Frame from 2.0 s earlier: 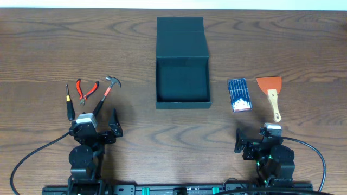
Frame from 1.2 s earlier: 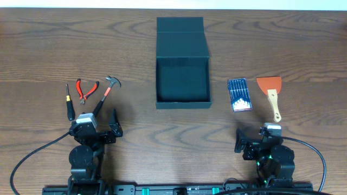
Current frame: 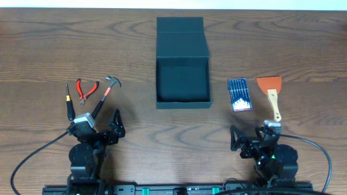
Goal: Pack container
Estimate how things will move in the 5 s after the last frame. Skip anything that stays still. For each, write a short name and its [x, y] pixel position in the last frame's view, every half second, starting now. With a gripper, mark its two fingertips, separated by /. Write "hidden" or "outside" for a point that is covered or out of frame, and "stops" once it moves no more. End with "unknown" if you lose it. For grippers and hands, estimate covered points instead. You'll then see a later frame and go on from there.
orange scraper with wooden handle: [271, 96] [271, 96] [271, 96] [271, 96] [271, 96] [271, 96] [271, 96] [266, 85] [228, 51] [177, 60] [179, 68]
left gripper: [118, 109]/[95, 115] [112, 96]/[103, 100] [116, 65]/[122, 87] [112, 68]/[118, 90] [112, 72]/[117, 95] [112, 76]/[117, 98] [113, 78]/[117, 100] [113, 78]/[117, 100] [113, 78]/[117, 101] [113, 81]/[117, 103] [113, 82]/[117, 103]
right gripper: [232, 126]/[257, 128] [242, 93]/[242, 112] [269, 57]/[265, 77] [272, 75]/[274, 89] [262, 97]/[283, 99] [265, 97]/[280, 98] [268, 97]/[277, 97] [265, 87]/[272, 87] [230, 59]/[235, 55] [183, 63]/[183, 57] [183, 71]/[184, 63]

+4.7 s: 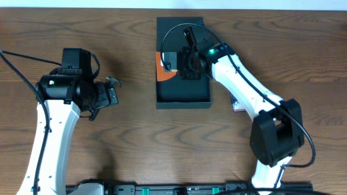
blue precision screwdriver set case: [240, 95] [240, 95] [240, 95] [240, 95] [240, 95] [240, 95] [240, 95] [241, 92] [229, 82] [198, 75] [184, 81]
right gripper: [184, 69]/[184, 63] [182, 72]/[184, 63] [192, 73]/[195, 59] [243, 72]/[243, 55] [239, 91]/[256, 92] [229, 92]/[250, 91] [229, 93]/[250, 91] [231, 90]/[250, 88] [221, 85]/[237, 76] [196, 84]/[203, 67] [186, 91]/[188, 72]

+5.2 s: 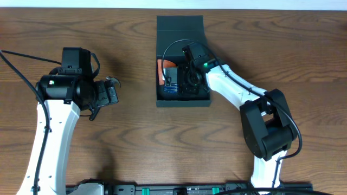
blue precision screwdriver set case: [182, 86] [185, 89] [188, 91] stops
small claw hammer: [105, 97] [105, 97] [105, 97] [105, 97] [105, 97] [105, 97] [106, 99] [108, 68] hidden hidden [181, 80]
left gripper: [113, 80]/[117, 102] [114, 80]/[117, 102] [116, 79]/[118, 102] [116, 82]/[118, 101] [104, 88]/[118, 99] [102, 91]/[117, 99] [105, 94]/[112, 97] [108, 71]/[114, 75] [161, 78]/[164, 84] [180, 85]/[180, 91] [185, 80]/[184, 86]
right gripper: [185, 95]/[186, 77] [188, 85]/[193, 69] [209, 75]/[215, 59] [264, 72]/[267, 51] [263, 78]/[269, 60] [261, 81]/[269, 64] [261, 83]/[268, 67] stops

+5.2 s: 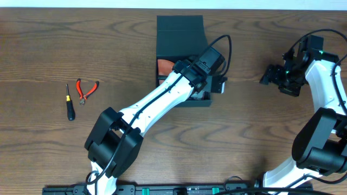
left gripper: [187, 79]/[186, 84] [185, 82]/[193, 80] [180, 83]/[195, 75] [171, 77]/[186, 68] [162, 70]/[178, 61] [84, 70]/[101, 76] [81, 81]/[103, 89] [84, 86]/[106, 97] [85, 86]/[103, 95] [85, 86]/[100, 93] [85, 86]/[99, 92]

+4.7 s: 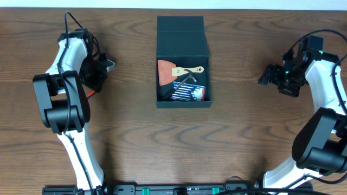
red-handled pliers: [87, 92] [88, 93] hidden hidden hidden hidden [181, 79] stops
black and yellow screwdriver: hidden [69, 103] [69, 103] [69, 103] [69, 103] [69, 103] [69, 103] [69, 103] [71, 103] [74, 105] [84, 106]
left gripper: [85, 86]/[98, 92] [86, 87]/[99, 93] [137, 88]/[149, 90] [180, 90]/[186, 96] [186, 85]/[189, 97] [162, 76]/[171, 82] [106, 77]/[124, 75] [52, 90]/[71, 88] [63, 108]/[85, 107] [69, 111]/[84, 110] [80, 112]/[89, 111]

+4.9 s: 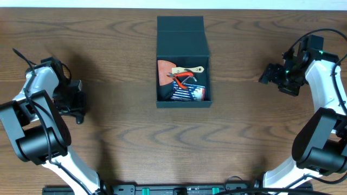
black and yellow screwdriver: [76, 107] [112, 104] [148, 101] [184, 97] hidden hidden hidden hidden hidden hidden hidden
dark box with hinged lid: [183, 62] [183, 62] [183, 62] [183, 62] [182, 66] [182, 66] [182, 66] [182, 66] [182, 64] [182, 55] [183, 66]
left gripper: [74, 113]/[82, 112] [107, 107]/[113, 109] [141, 101]/[144, 105] [175, 95]/[175, 101] [155, 88]/[167, 84] [121, 38]/[120, 49] [138, 45]/[138, 48] [150, 53]/[150, 55] [156, 50]/[156, 53] [157, 43]/[157, 46] [155, 41]/[155, 45]
right gripper: [260, 82]/[268, 66] [259, 82]/[268, 66] [259, 82]/[267, 66] [259, 82]/[267, 66] [256, 73]/[264, 61] [242, 45]/[244, 42] [221, 47]/[222, 45] [208, 55]/[209, 52] [206, 50]/[206, 47] [208, 40]/[208, 37] [212, 35]/[212, 32]

